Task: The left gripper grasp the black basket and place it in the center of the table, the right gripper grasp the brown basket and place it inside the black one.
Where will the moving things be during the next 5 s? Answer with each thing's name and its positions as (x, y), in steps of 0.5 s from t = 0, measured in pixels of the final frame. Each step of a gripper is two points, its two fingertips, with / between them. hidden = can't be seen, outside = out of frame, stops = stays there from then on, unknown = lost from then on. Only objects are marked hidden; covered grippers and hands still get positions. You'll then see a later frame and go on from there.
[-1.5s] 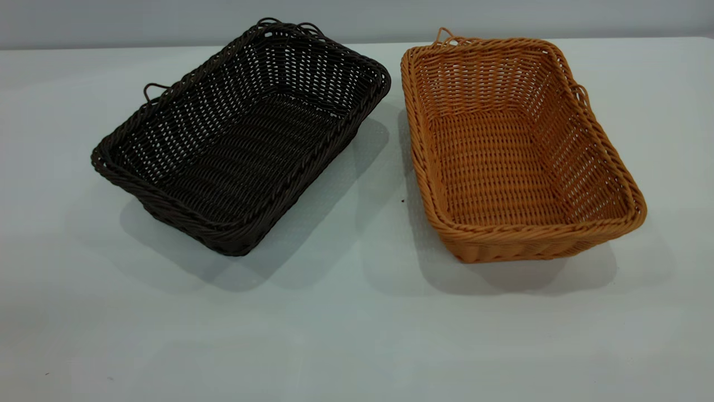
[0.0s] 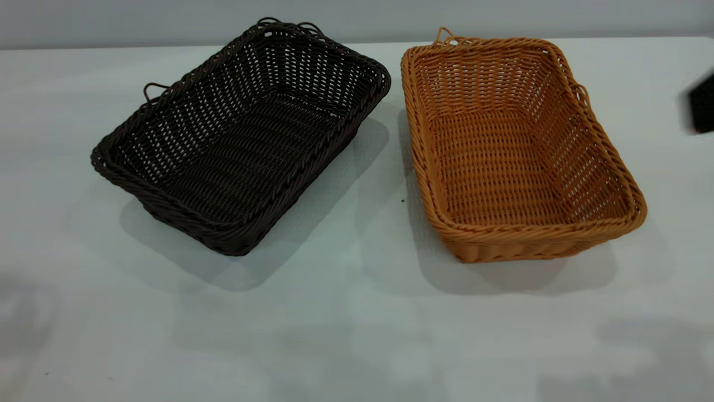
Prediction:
black wicker basket: (243, 137) (243, 137) (243, 137) (243, 137) (243, 137) (244, 138) (247, 144) (257, 169) (305, 203) (321, 211) (327, 214)
brown wicker basket: (513, 151) (513, 151) (513, 151) (513, 151) (513, 151) (512, 149) (510, 117) (532, 13) (527, 2) (530, 3) (561, 2)
robot's left gripper: outside outside outside/(24, 9) (49, 36)/(94, 33) (176, 68)/(210, 74) (197, 125)/(221, 131) (205, 130)/(210, 132) (237, 141)/(239, 143) (330, 164)/(329, 168) (340, 161)/(340, 170) (327, 68)/(322, 96)
robot's right gripper: (691, 136)/outside (461, 205)/(507, 270) (474, 205)/(500, 260) (513, 224)/(529, 276) (522, 227)/(536, 273) (526, 239)/(532, 260) (548, 202)/(550, 207) (597, 32)/(600, 38) outside outside outside

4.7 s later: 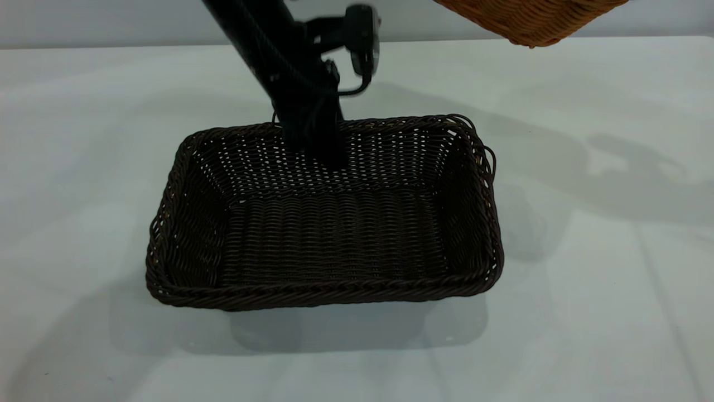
brown wicker basket: (531, 3) (573, 1) (436, 65) (316, 160) (320, 188) stops
robot's left gripper: (342, 146)/(342, 168) outside/(252, 20) outside outside stops
robot's right gripper: outside outside (558, 9)/(563, 14) (471, 141)/(478, 143) (462, 182)/(471, 186) (455, 140)/(497, 154) outside outside outside outside outside

